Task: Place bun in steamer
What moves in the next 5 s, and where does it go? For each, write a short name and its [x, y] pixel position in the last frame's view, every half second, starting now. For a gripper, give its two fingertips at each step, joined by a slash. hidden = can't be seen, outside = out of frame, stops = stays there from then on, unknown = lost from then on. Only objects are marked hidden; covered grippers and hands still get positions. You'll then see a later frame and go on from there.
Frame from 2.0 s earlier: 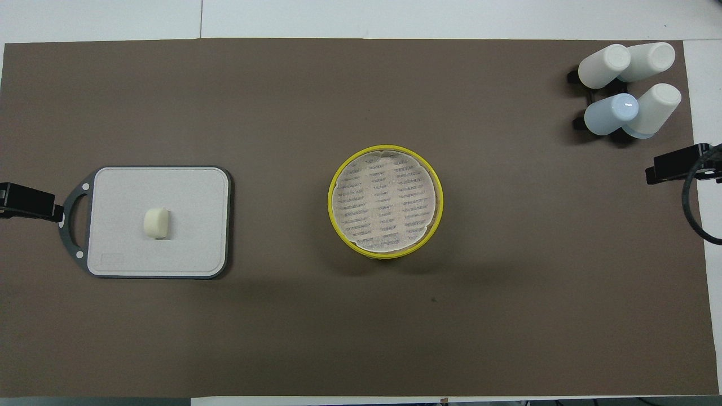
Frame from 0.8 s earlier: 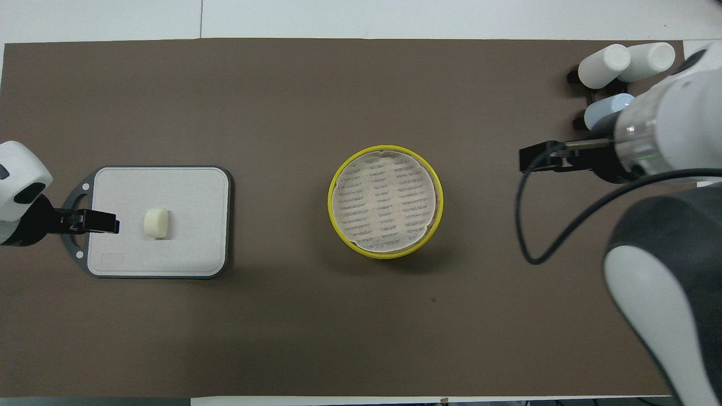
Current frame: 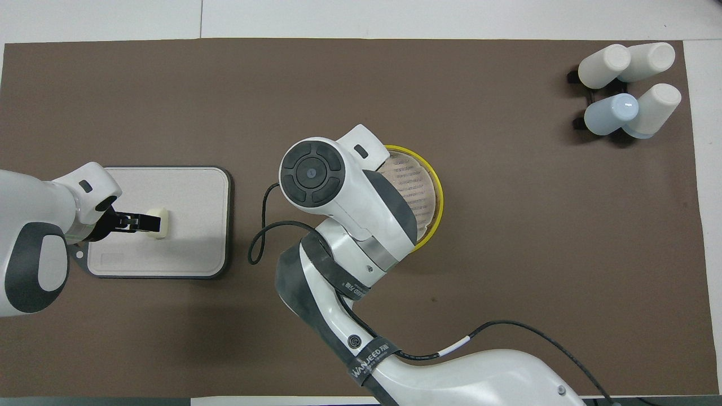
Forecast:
small white bun: [157, 223] [157, 223] [157, 223] [157, 223] [157, 221] [231, 173] hidden hidden hidden [373, 205] hidden
yellow-rimmed steamer lid: [386, 201] [386, 201] [386, 201] [387, 200] [470, 159] [617, 152] [675, 167] [679, 172] [670, 169] [602, 150] [425, 178]
robot's left gripper: [154, 224]/[111, 224] [168, 217]/[127, 215] [171, 216]/[132, 213] [170, 219]/[140, 216] [162, 216]/[152, 215] [231, 161]/[218, 164] [356, 174]/[344, 178] [379, 197]/[366, 200] [391, 197]/[352, 205] [282, 163]/[235, 178] [88, 170]/[34, 180]
robot's right gripper: [367, 186]/[322, 186] [364, 192]/[321, 192] [349, 200]/[324, 201] [332, 202]/[329, 202] [397, 161]/[393, 161] [566, 147]/[561, 148] [630, 169]/[625, 169] [626, 175]/[621, 175] [623, 175]/[618, 175] [545, 153]/[541, 154] [364, 180]/[360, 180]

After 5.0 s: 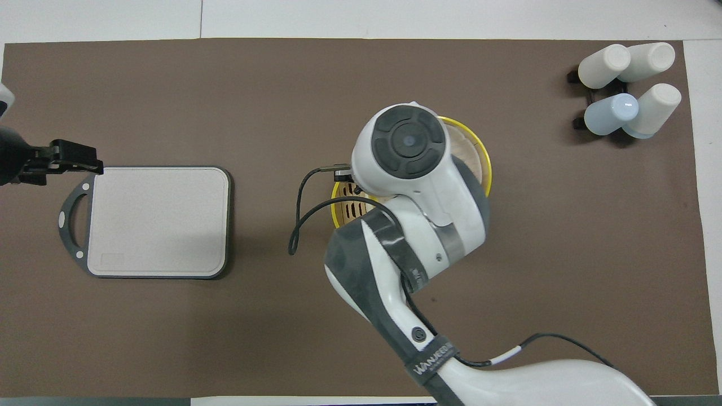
yellow-rimmed steamer lid: [430, 177] [398, 188] [391, 194] [385, 195] [384, 193] [385, 197] [383, 198] [390, 197] stops
robot's left gripper: [98, 167]/[44, 177] [64, 194]/[7, 201] [65, 200]/[4, 204] [81, 198]/[21, 199] [77, 194]/[17, 196] [77, 192]/[16, 194] [70, 191]/[9, 193] stops
robot's right gripper: [372, 177]/[368, 177] [344, 187]/[341, 187] [336, 193]/[332, 193] [331, 192]/[327, 192] [332, 190]/[328, 190] [333, 196]/[329, 195] [331, 203]/[325, 202] [341, 200]/[335, 200] [341, 204]/[337, 204] [341, 194]/[337, 194] [334, 196]/[330, 195]

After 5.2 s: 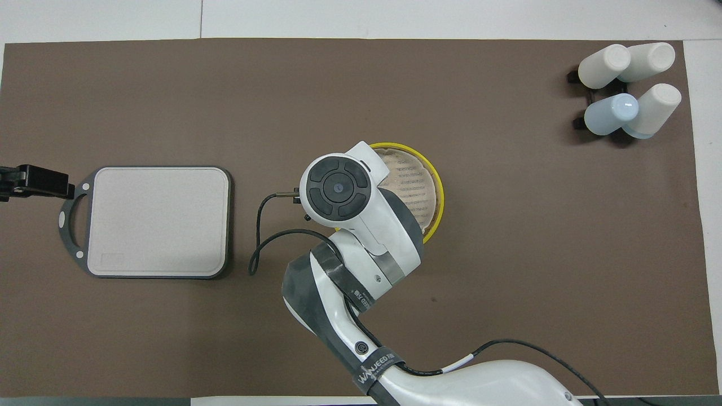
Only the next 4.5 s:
robot's right gripper: [332, 199]/[328, 199] [335, 198]/[330, 197] [340, 202]/[327, 201] [349, 189]/[326, 187] [419, 163]/[366, 157] [592, 152]/[530, 148] [695, 158]/[630, 156] outside/[657, 154] outside/[652, 150] outside/[664, 150]

